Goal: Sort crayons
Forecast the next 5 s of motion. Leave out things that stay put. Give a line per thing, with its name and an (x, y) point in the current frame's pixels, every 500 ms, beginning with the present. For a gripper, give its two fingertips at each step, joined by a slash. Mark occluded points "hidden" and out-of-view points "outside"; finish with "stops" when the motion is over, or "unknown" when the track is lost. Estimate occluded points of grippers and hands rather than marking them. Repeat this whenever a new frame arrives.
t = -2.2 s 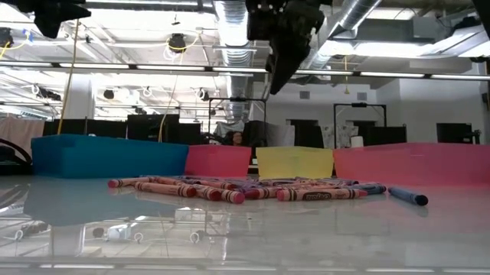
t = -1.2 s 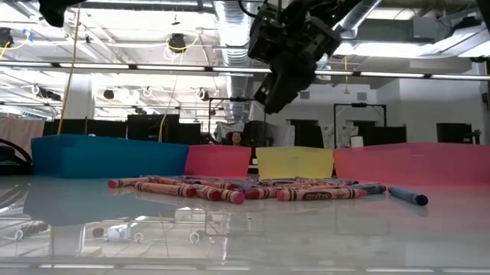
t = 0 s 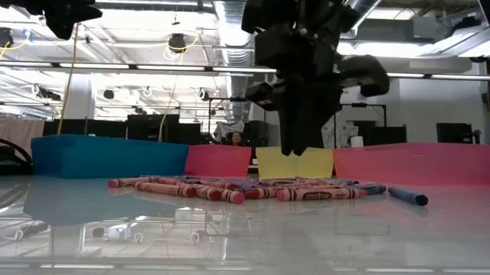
red-orange crayon: (292, 184) (292, 184) (292, 184) (292, 184) (290, 178) (287, 172) (285, 154) (283, 119) (296, 128) hidden hidden
blue crayon: (325, 180) (325, 180) (325, 180) (325, 180) (327, 180) (330, 180) (336, 181) (348, 182) (358, 182) (367, 182) (373, 183)
robot's left gripper: (103, 15)/(98, 4) (103, 16)/(98, 5) (103, 15)/(98, 5) (102, 17)/(97, 7) (102, 21)/(97, 11) (102, 21)/(97, 11) (102, 21)/(97, 11) (103, 24)/(99, 15) stops
robot's right gripper: (295, 150)/(286, 150) (294, 151)/(286, 151) (299, 153)/(280, 152) (304, 178)/(286, 176) (300, 191)/(287, 188) (295, 187)/(294, 186) (289, 138)/(289, 138) (292, 122)/(292, 122) (304, 149)/(304, 149) (302, 147)/(302, 145) (312, 124)/(314, 125)

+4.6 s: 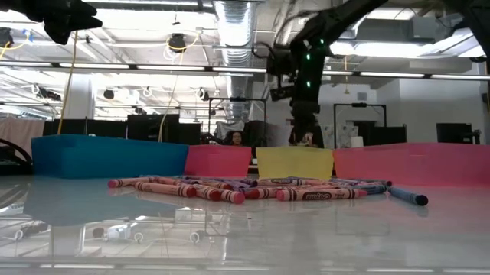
blue crayon: (368, 183) (374, 183) (380, 182) (385, 182) (385, 182) (383, 182) (370, 182) (357, 182) (351, 182) stops
robot's left gripper: (103, 24)/(99, 15) (102, 28)/(98, 19) (101, 32)/(97, 22) (101, 32)/(97, 22) (102, 34)/(100, 25) stops
robot's right gripper: (300, 142)/(299, 140) (320, 126)/(322, 126) (359, 151)/(364, 149) (367, 154)/(370, 151) (377, 151)/(377, 150) (382, 149)/(382, 149) (393, 166)/(393, 166) (371, 169)/(371, 169) (321, 141)/(321, 141) (352, 167)/(356, 164) (352, 177)/(359, 174)

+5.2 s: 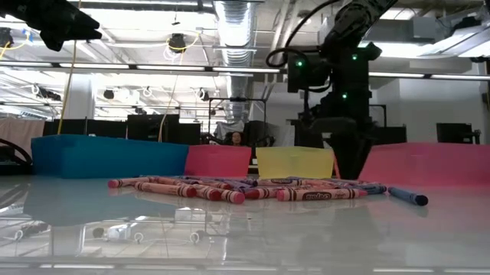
blue crayon: (347, 182) (346, 182) (353, 182) (345, 177) (299, 151) (235, 115) (173, 102) (153, 105) hidden hidden hidden
robot's right gripper: (351, 179)/(358, 176) (339, 171)/(346, 169) (348, 182)/(355, 179) (351, 184)/(355, 182) (331, 170)/(331, 169) (217, 92)/(217, 92) (167, 94)/(167, 94) (158, 117)/(160, 117) (160, 110)/(164, 112) (137, 118)/(141, 119) (153, 148)/(156, 148)

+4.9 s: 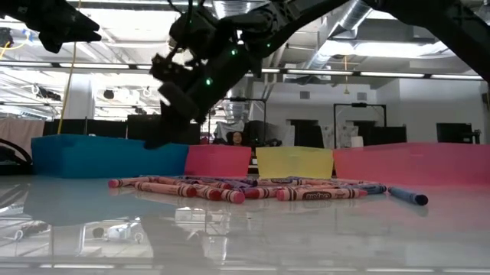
blue crayon: (162, 178) (162, 178) (162, 178) (162, 178) (162, 178) (159, 178) (156, 177) (151, 177) (149, 152) (149, 100) (163, 86)
robot's right gripper: (151, 144)/(155, 144) (157, 159)/(160, 159) (156, 158)/(160, 158) (157, 165)/(161, 165) (159, 167)/(163, 167) (155, 176)/(159, 176) (155, 182)/(159, 182) (157, 182)/(157, 182) (152, 152)/(152, 152) (151, 95)/(151, 95) (165, 83)/(165, 83)

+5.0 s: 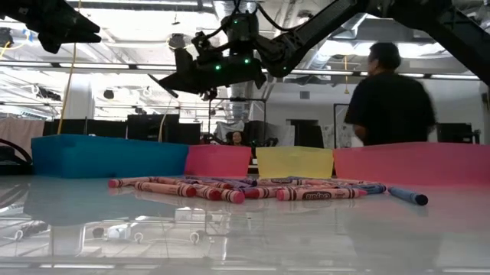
blue crayon: (163, 86) (153, 93) (141, 116) hidden hidden hidden hidden hidden hidden hidden hidden
robot's left gripper: (102, 39)/(101, 31) (101, 40)/(101, 32) (101, 42)/(101, 33) (101, 41)/(101, 32) (100, 35)/(98, 22) (106, 21)/(100, 5) (107, 21)/(103, 6) (107, 24)/(102, 9) (108, 26)/(103, 11) (107, 28)/(103, 14) (107, 30)/(103, 17)
robot's right gripper: (165, 83)/(165, 83) (156, 95)/(157, 95) (140, 116)/(141, 116) (141, 124)/(147, 125) (208, 58)/(210, 61) (280, 101)/(281, 103) (307, 137)/(314, 137) (297, 155)/(304, 154) (289, 160)/(296, 160) (294, 166)/(301, 165) (294, 167)/(301, 167)

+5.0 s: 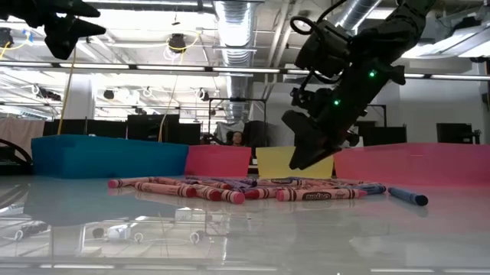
robot's right gripper: (294, 167)/(301, 167) (293, 166)/(300, 166) (293, 166)/(300, 167) (293, 166)/(300, 166) (293, 166)/(300, 166) (293, 166)/(300, 166) (293, 165)/(300, 165) (287, 167)/(295, 168) (280, 181)/(288, 181) (278, 144)/(283, 144) (311, 172)/(314, 171)

